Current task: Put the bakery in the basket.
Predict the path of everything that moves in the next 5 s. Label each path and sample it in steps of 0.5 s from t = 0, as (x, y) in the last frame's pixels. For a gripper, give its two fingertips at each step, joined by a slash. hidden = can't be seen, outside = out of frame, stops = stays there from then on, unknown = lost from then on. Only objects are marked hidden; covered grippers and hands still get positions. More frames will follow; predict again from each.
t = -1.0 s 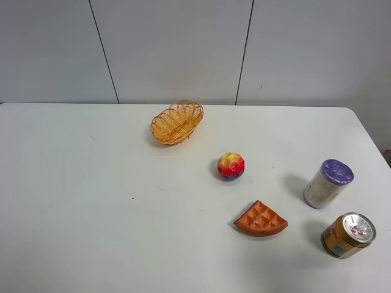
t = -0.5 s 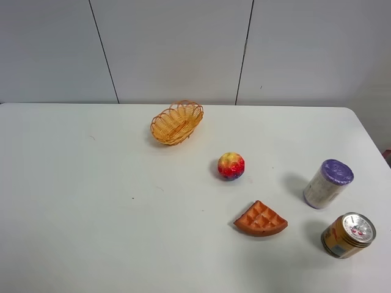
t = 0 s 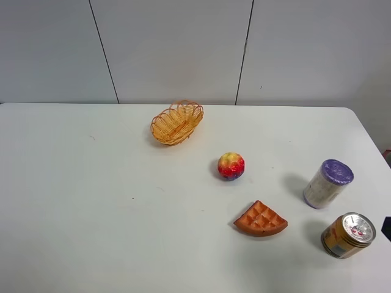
brown waffle wedge: (261, 220) (261, 220) (261, 220) (261, 220) (261, 220) (260, 221) (260, 221) (260, 222) (254, 200) (248, 178) (226, 117)
black robot gripper: (382, 230)/(383, 227) (322, 191)/(323, 186) (261, 208)/(263, 206) (244, 222)/(257, 216) (240, 222)/(275, 211) (237, 224)/(280, 212) (239, 225)/(277, 213) (242, 226)/(274, 214) (244, 200)/(270, 190) (246, 173)/(265, 166) (228, 110)/(244, 106)

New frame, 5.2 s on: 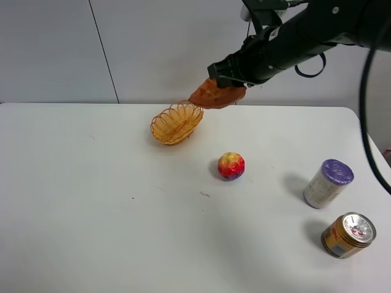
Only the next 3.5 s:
brown waffle wedge: (217, 93) (186, 99) (181, 113) (182, 119) stops
black robot gripper: (220, 85)/(235, 83) (187, 93)/(198, 91) (176, 103)/(196, 99) (166, 106)/(199, 98) outside outside outside outside

